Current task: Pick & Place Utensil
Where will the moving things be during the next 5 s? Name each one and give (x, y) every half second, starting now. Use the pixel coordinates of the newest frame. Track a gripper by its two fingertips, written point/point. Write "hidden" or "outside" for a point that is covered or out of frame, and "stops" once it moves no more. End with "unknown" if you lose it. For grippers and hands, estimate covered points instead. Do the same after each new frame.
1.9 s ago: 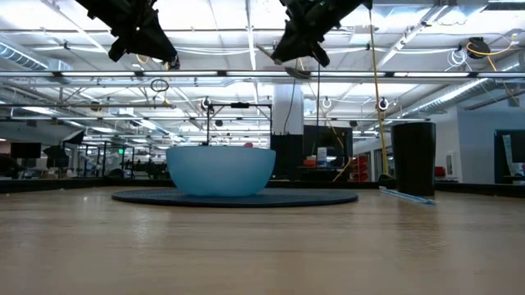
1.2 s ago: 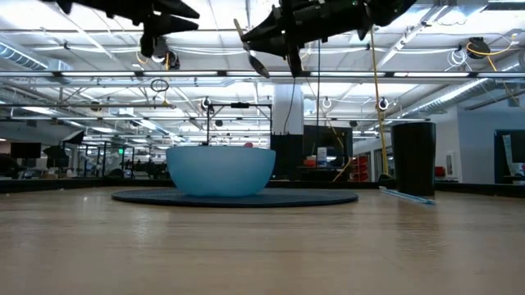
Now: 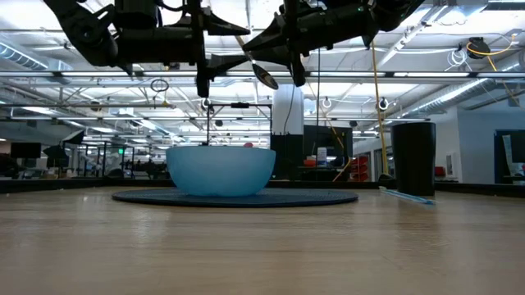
metal spoon with wooden handle: (255, 62) (254, 63) (250, 64) (249, 65) (246, 71) (233, 93) (217, 113) (218, 138) (222, 149) (221, 163) hidden
pink utensil: (234, 165) (234, 165) (234, 165) (234, 165) (234, 165) (234, 165) (234, 165) (234, 165) (244, 163) stops
robot's left gripper: (249, 57)/(249, 34) (251, 50)/(251, 45) (251, 50)/(251, 47) (251, 52)/(251, 49) (251, 57)/(251, 54) (239, 85)/(240, 82) (231, 103)/(232, 101) (232, 127)/(233, 126) (238, 143)/(239, 140) (235, 146)/(240, 140) (234, 148)/(240, 139)
robot's right gripper: (248, 49)/(249, 53) (249, 51)/(250, 55) (249, 51)/(250, 54) (254, 64)/(256, 69) (255, 62)/(260, 76) (284, 49)/(289, 68) (321, 17)/(322, 37) (348, 8)/(350, 29) stops

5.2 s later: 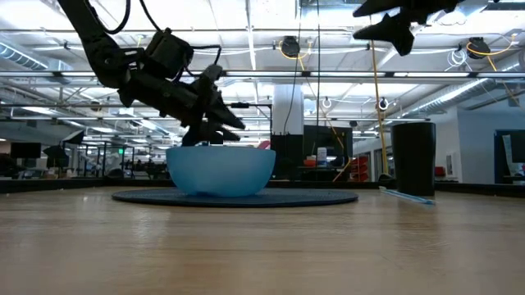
tall black cup: (414, 159) (414, 159) (414, 159) (414, 159) (414, 159) (418, 159) (426, 158) (405, 136) (384, 113) (339, 99) (313, 95)
robot's left gripper: (240, 138)/(244, 128) (230, 62)/(231, 56) (207, 41)/(207, 37) (205, 51)/(205, 38) (205, 52)/(205, 37) (205, 53)/(205, 39) (205, 54)/(205, 40) (203, 61)/(204, 48) (203, 63)/(204, 50) (203, 64)/(204, 52) (200, 70)/(202, 57)
robot's right gripper: (352, 15)/(353, 34) (380, 76)/(384, 86) (399, 91)/(405, 94) (403, 108)/(410, 112) (405, 123)/(411, 124) (423, 142)/(427, 142) (423, 142)/(423, 142) (423, 133)/(423, 133) (382, 96)/(382, 96) (339, 79)/(339, 79) (314, 75)/(314, 75)

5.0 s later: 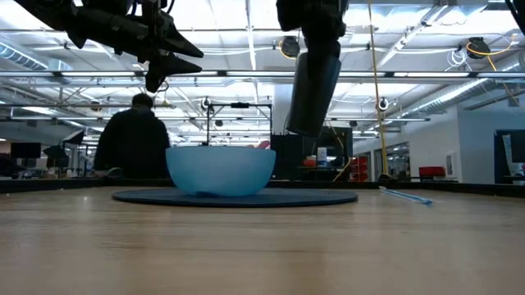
tall black cup: (313, 95) (310, 125) (315, 136) (317, 142) (317, 143) (326, 143) (325, 142) (310, 136) (311, 145) stops
robot's right gripper: (314, 75)/(314, 75) (317, 100)/(317, 100) (314, 111)/(315, 111) (316, 119)/(316, 119) (318, 118)/(318, 118) (327, 106)/(327, 106) (328, 122)/(328, 122) (314, 111)/(314, 111) (313, 120)/(313, 120) stops

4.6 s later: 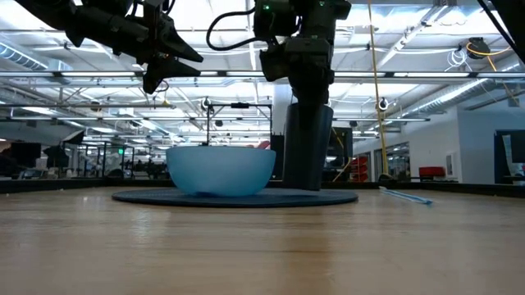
robot's right gripper: (309, 123)/(309, 123) (312, 123)/(312, 123) (310, 121)/(311, 121) (311, 121)/(312, 124) (307, 123)/(307, 125) (305, 122)/(306, 125) (305, 118)/(307, 124) (306, 116)/(308, 122) (303, 96)/(305, 103) (296, 69)/(299, 77) (341, 43)/(347, 49)

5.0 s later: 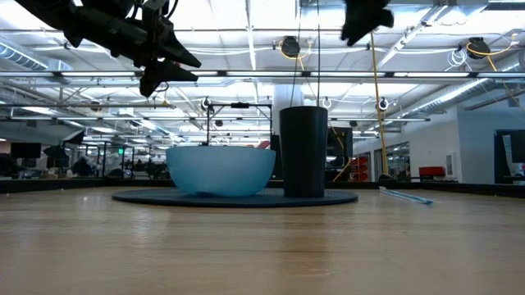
blue straw: (406, 196) (406, 196) (406, 196) (406, 196) (406, 196) (412, 196) (447, 197) (453, 197) (440, 181) (405, 139) (370, 96)
robot's right gripper: (341, 43)/(347, 49) (389, 91)/(398, 92) (391, 158)/(403, 160) (379, 169)/(391, 172) (385, 185)/(397, 186) (389, 192)/(401, 194) (405, 195)/(406, 195) (403, 194)/(404, 194) (387, 168)/(387, 168) (370, 129)/(370, 129) (348, 74)/(348, 74)

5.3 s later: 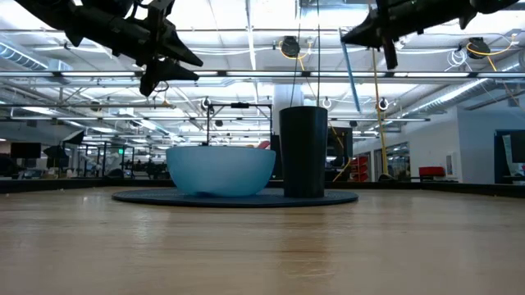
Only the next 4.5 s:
blue straw: (349, 70) (327, 44) (310, 55) (299, 72) (304, 87) (308, 101) (304, 107) (306, 111) (309, 113) (314, 116)
robot's right gripper: (341, 44)/(341, 44) (330, 7)/(330, 7) (306, 12)/(306, 12) (292, 31)/(292, 31) (297, 47)/(297, 47) (303, 59)/(304, 59) (303, 61)/(304, 63) (303, 58)/(304, 66) (305, 36)/(307, 51) (308, 6)/(310, 28)

